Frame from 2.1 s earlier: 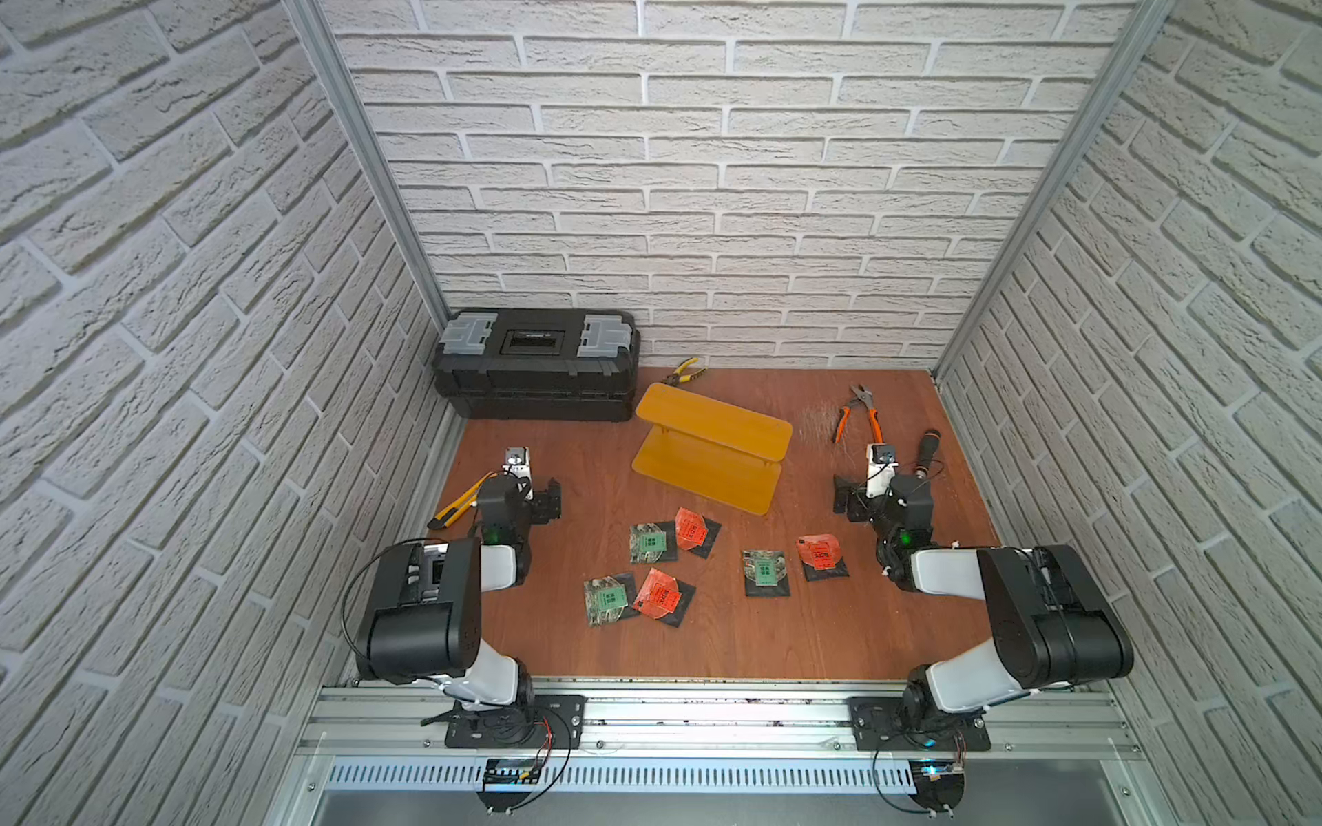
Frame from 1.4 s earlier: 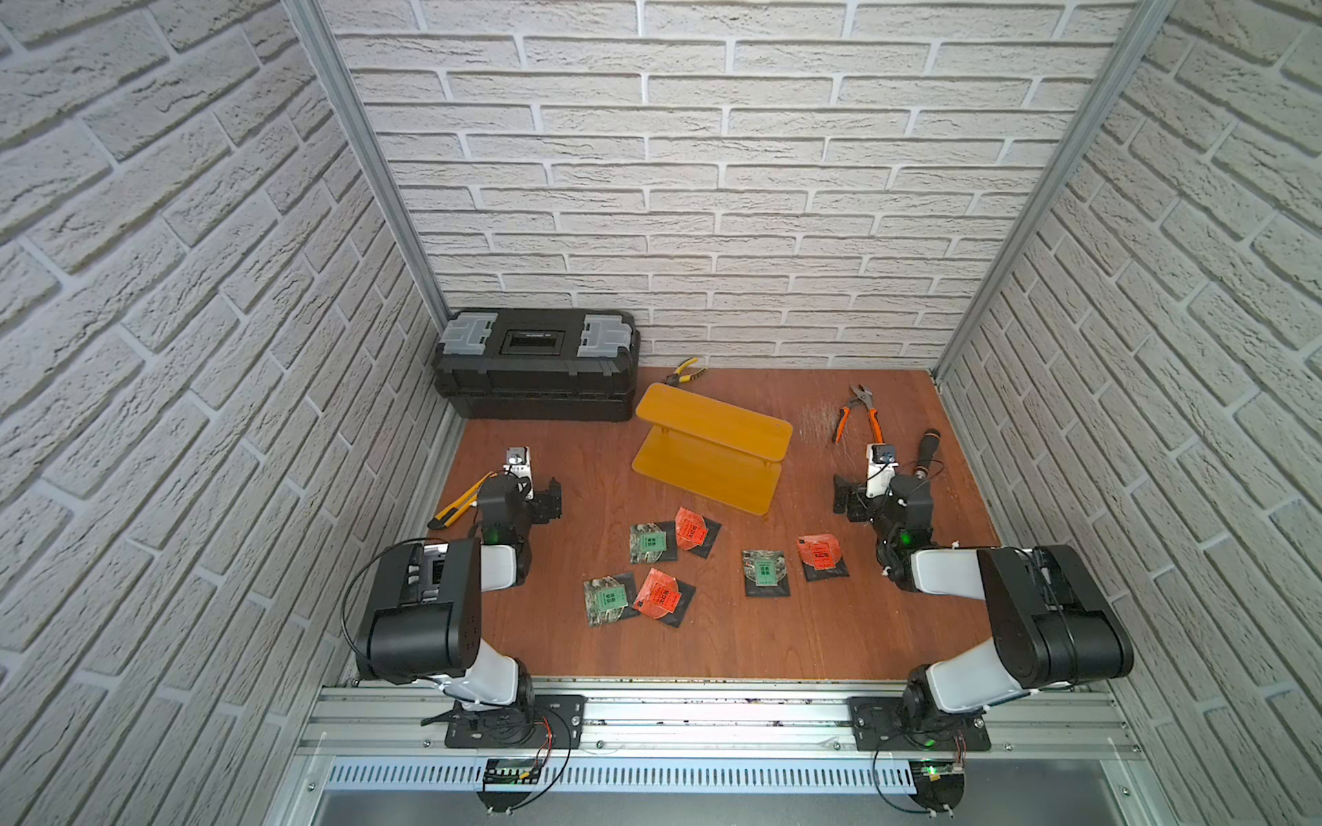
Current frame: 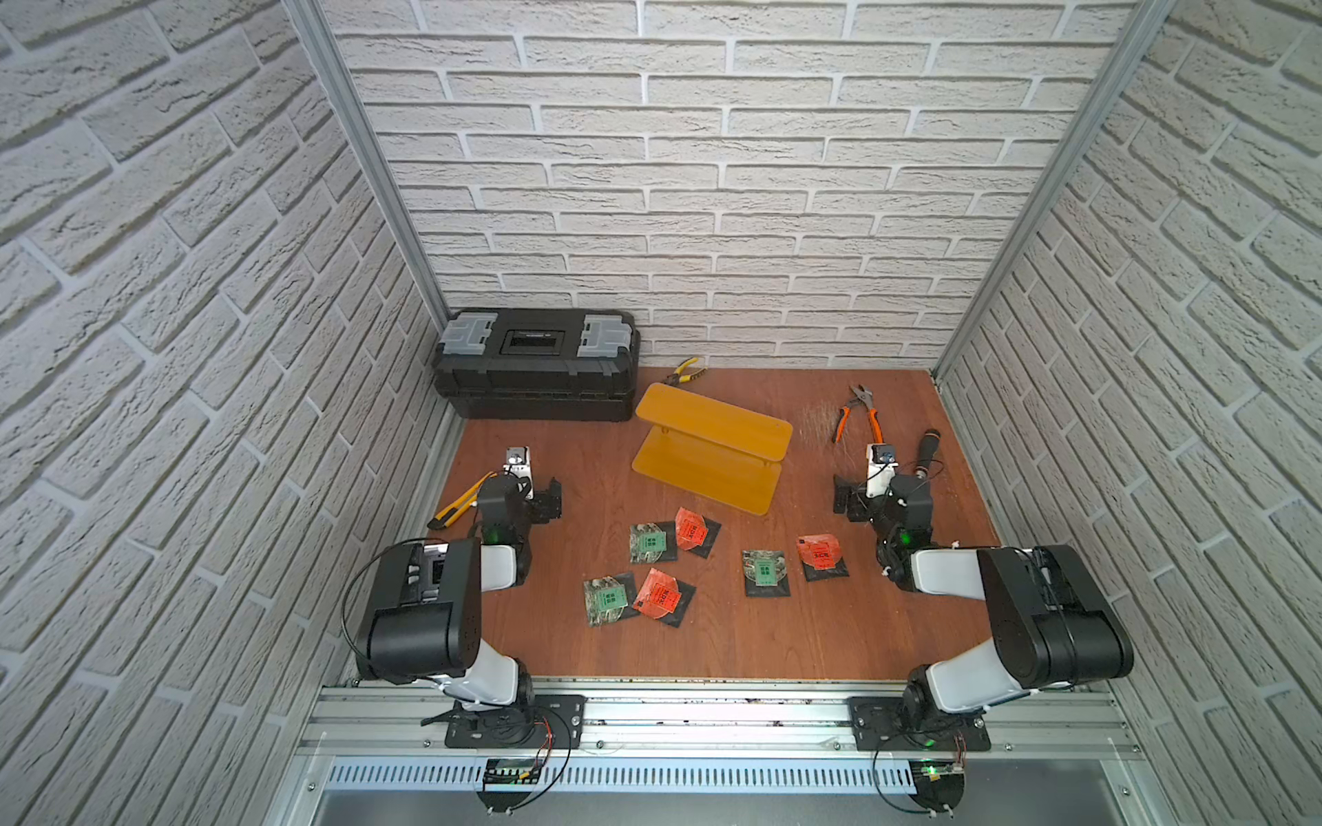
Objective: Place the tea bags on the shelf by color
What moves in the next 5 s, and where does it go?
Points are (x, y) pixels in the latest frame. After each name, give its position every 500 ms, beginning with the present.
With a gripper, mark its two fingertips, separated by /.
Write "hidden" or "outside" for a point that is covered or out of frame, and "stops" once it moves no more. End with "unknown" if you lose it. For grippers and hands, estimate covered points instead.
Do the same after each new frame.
robot's left gripper: (503, 481)/(552, 481) (501, 480)/(550, 479) (479, 480)/(530, 462) (542, 511)/(588, 498) (587, 538)/(633, 533) (598, 560)/(643, 554) (602, 580)/(647, 574) (597, 586)/(641, 580) stops
robot's right gripper: (836, 477)/(883, 474) (834, 475)/(881, 471) (848, 459)/(897, 465) (812, 493)/(849, 496) (762, 549)/(793, 539) (718, 587)/(747, 573) (683, 590)/(706, 576) (669, 587)/(688, 577) (669, 589)/(687, 580) (671, 593)/(689, 585) (667, 617)/(685, 608)

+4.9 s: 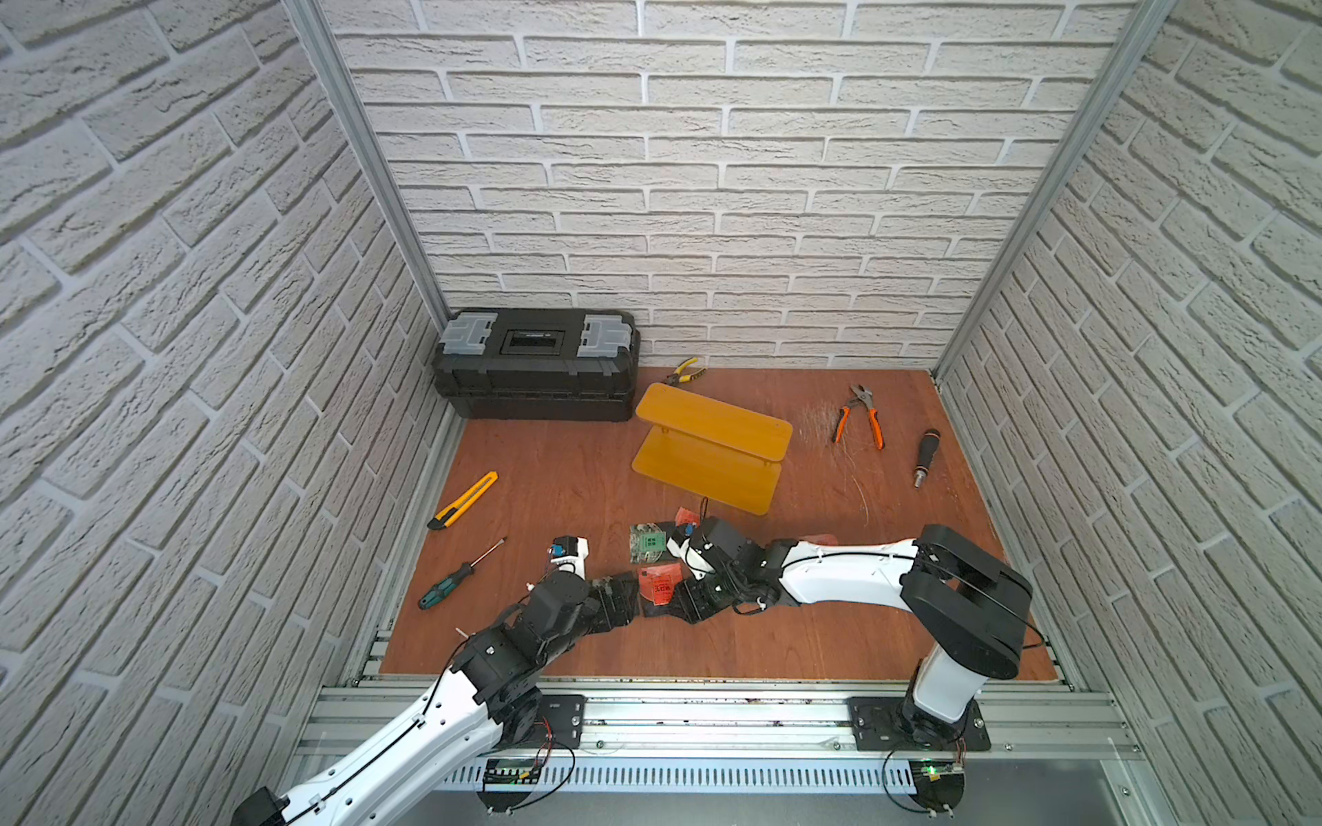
robot's left gripper: (593, 592)/(637, 585) (595, 594)/(637, 587) (600, 592)/(639, 585) (604, 592)/(641, 586) (610, 593)/(642, 587) (618, 596)/(646, 591) (630, 596)/(654, 589) (634, 595)/(653, 589) (640, 595)/(652, 591) (645, 590)/(651, 587) (648, 586)/(649, 586)
robot's right gripper: (669, 611)/(686, 602) (668, 612)/(685, 603) (663, 587)/(678, 581) (669, 581)/(683, 575) stops

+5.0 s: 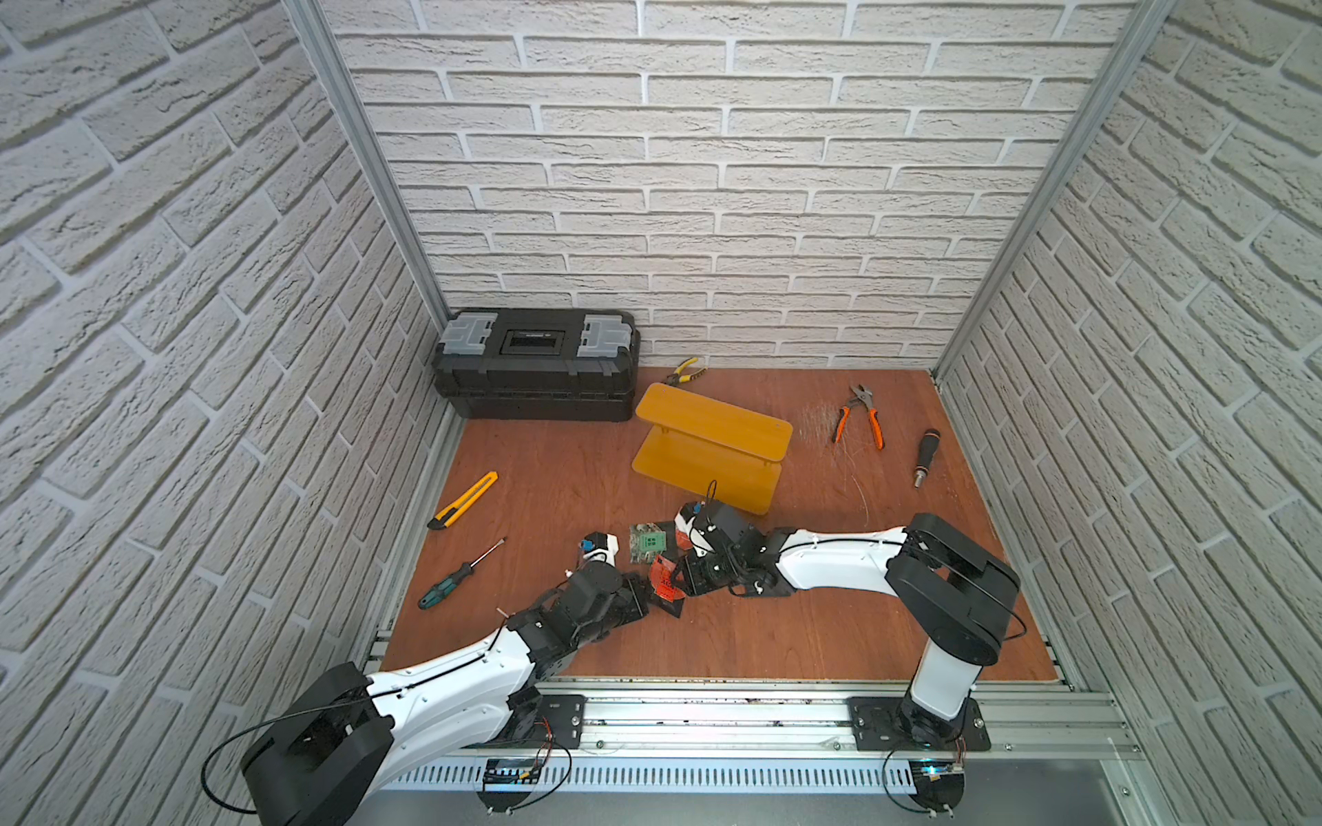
red tea bag: (665, 584) (661, 580) (655, 555) (650, 530) (650, 501) (655, 484) (660, 468) (661, 460) stops
robot's left gripper: (648, 586)/(649, 586) (643, 579)/(644, 579) (636, 557)/(638, 557) (630, 528)/(631, 528) (633, 497)/(634, 497) (637, 473)/(638, 472) (643, 462)/(644, 462) stops
robot's right gripper: (673, 579)/(686, 575) (687, 578)/(706, 570) (718, 556)/(742, 543) (746, 552)/(772, 537) (749, 548)/(776, 532) (755, 549)/(782, 534) (777, 549)/(805, 535) stops

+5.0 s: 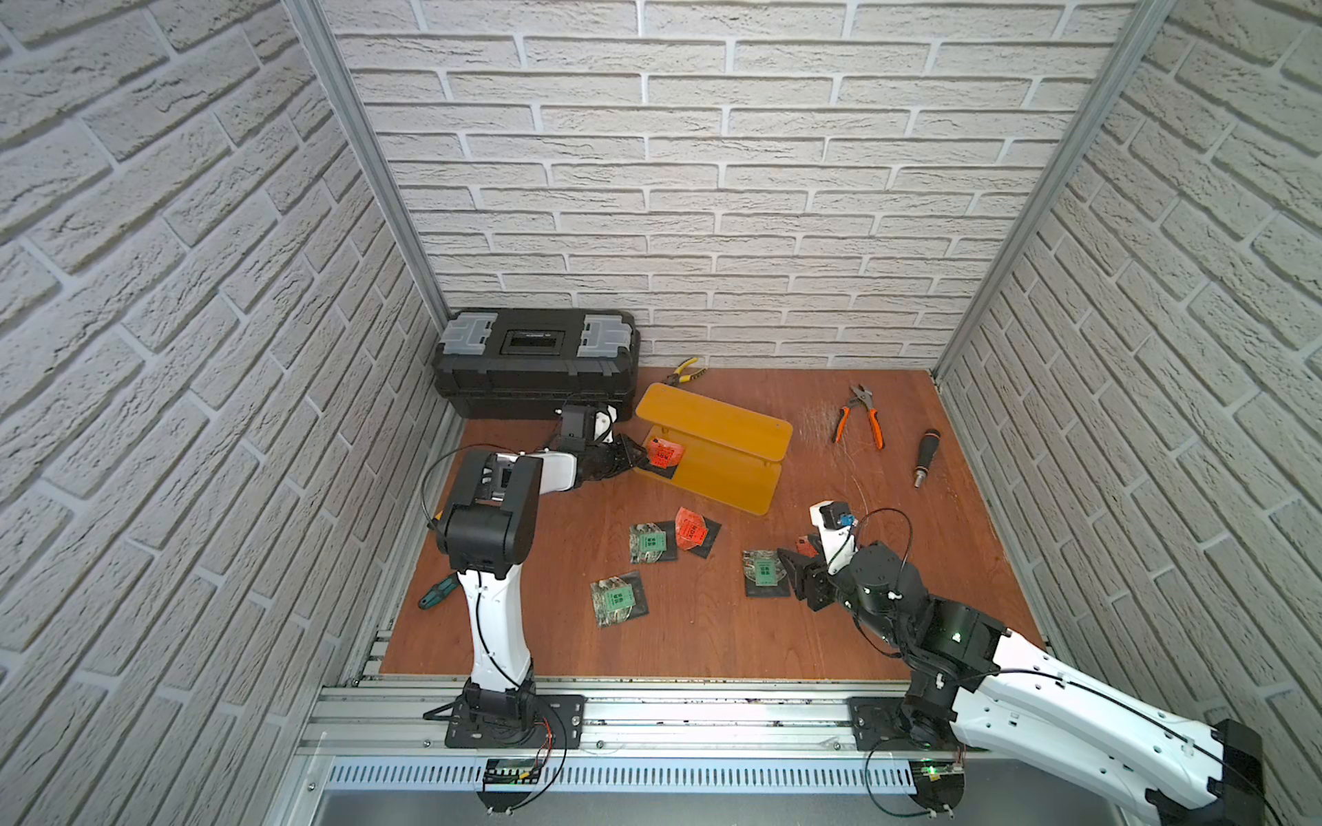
red tea bag: (696, 533) (696, 533) (696, 533) (696, 533) (696, 533) (696, 533) (696, 533) (701, 541) (706, 550) stops
robot's left gripper: (637, 456)/(646, 452) (622, 465)/(639, 457) (602, 485)/(633, 468) (618, 507)/(655, 496) (626, 528)/(668, 524) (612, 539)/(655, 532) (610, 540)/(654, 533) (610, 541)/(653, 534) (616, 544)/(659, 539) (627, 552)/(671, 550) (645, 561)/(687, 562)
robot's right gripper: (779, 551)/(809, 538) (772, 555)/(801, 542) (741, 570)/(768, 556) (707, 564)/(736, 553) (694, 547)/(722, 538) (680, 536)/(707, 526) (680, 535)/(707, 526) (680, 542)/(706, 534) (690, 567)/(715, 560) (694, 581)/(720, 571) (721, 568)/(746, 560)

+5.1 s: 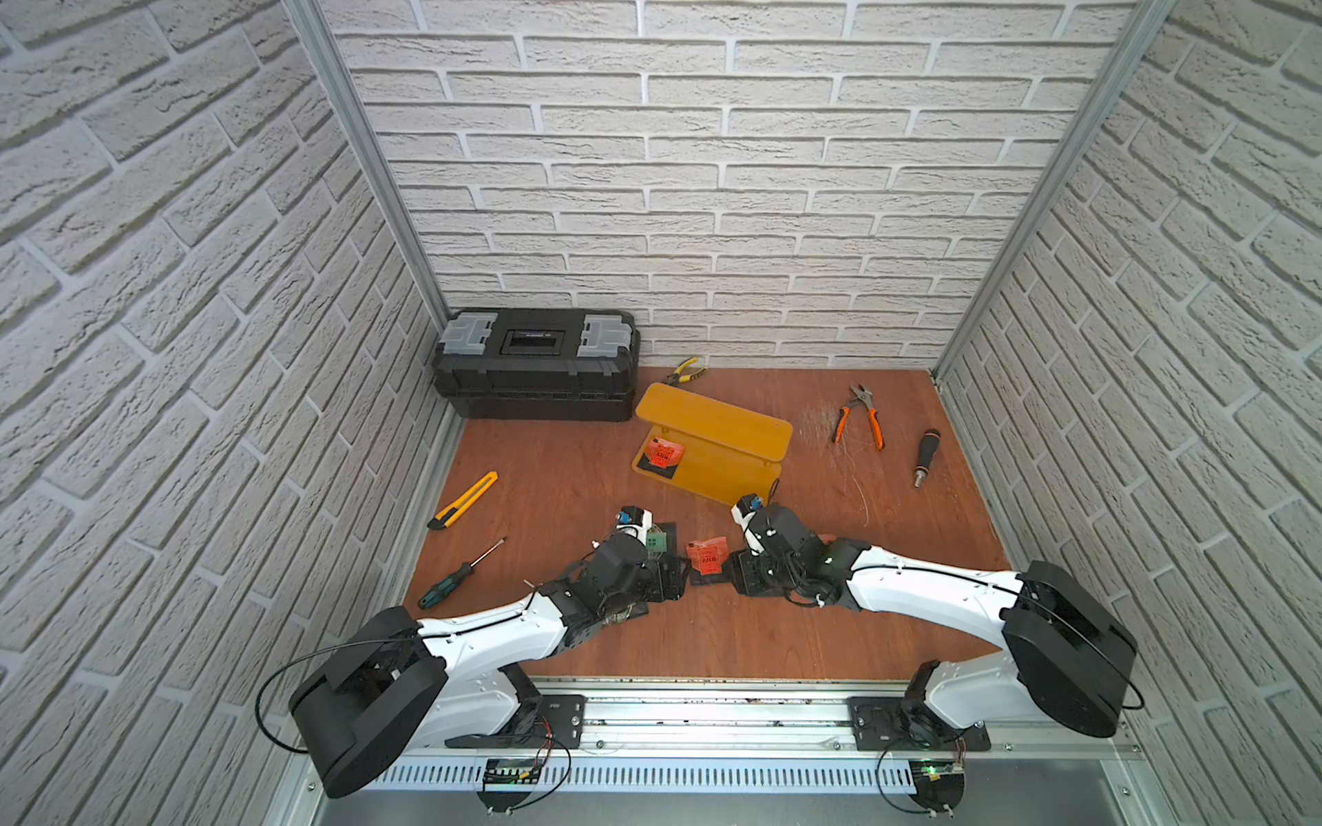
robot's left gripper: (648, 563)/(690, 564) (654, 564)/(695, 564) (655, 564)/(694, 563) (656, 569)/(694, 567) (663, 571)/(694, 566) (670, 569)/(699, 563) (670, 569)/(699, 562) (669, 570)/(697, 563) (669, 571)/(695, 564) (677, 569)/(701, 560) (685, 563)/(702, 554)
robot's right gripper: (723, 568)/(745, 562) (718, 571)/(739, 566) (717, 575)/(737, 570) (712, 577)/(730, 573) (710, 575)/(726, 572) (715, 556)/(731, 552) stops

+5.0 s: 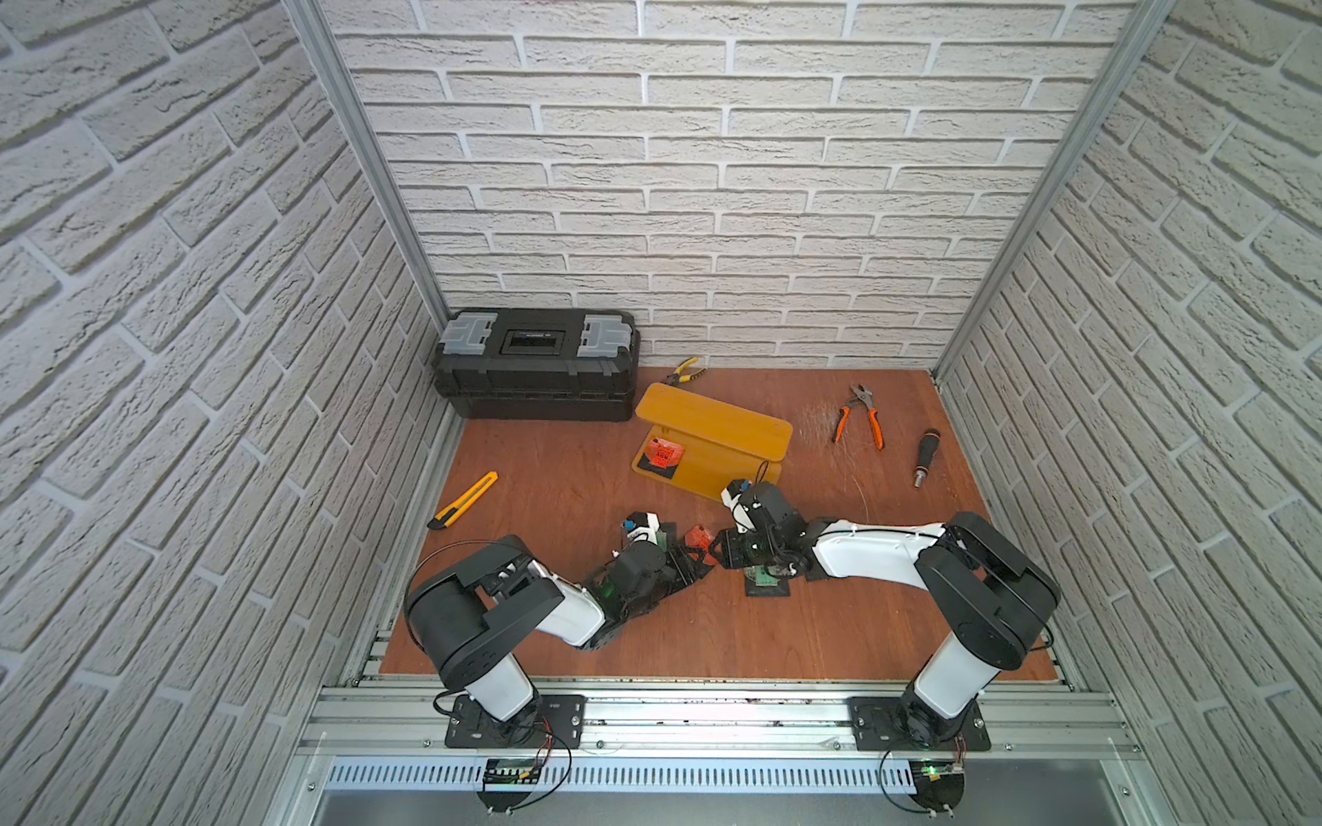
red tea bag: (696, 551) (698, 551) (698, 551) (698, 549) (696, 537) (689, 516) (685, 496) (692, 479) (697, 478) (699, 472) (702, 467)
robot's left gripper: (685, 563)/(702, 554) (681, 563)/(691, 558) (684, 562)/(685, 562) (682, 562)/(683, 562) (679, 542)/(680, 541) (679, 519)/(680, 519) (679, 498)/(680, 498) (687, 483)/(688, 482) (684, 489)/(685, 488) (690, 477)/(691, 476) (695, 473)/(696, 472)
robot's right gripper: (710, 551)/(725, 549) (710, 551)/(725, 549) (710, 551)/(726, 548) (719, 551)/(741, 544) (737, 533)/(761, 520) (749, 541)/(774, 527) (752, 536)/(778, 522) stops

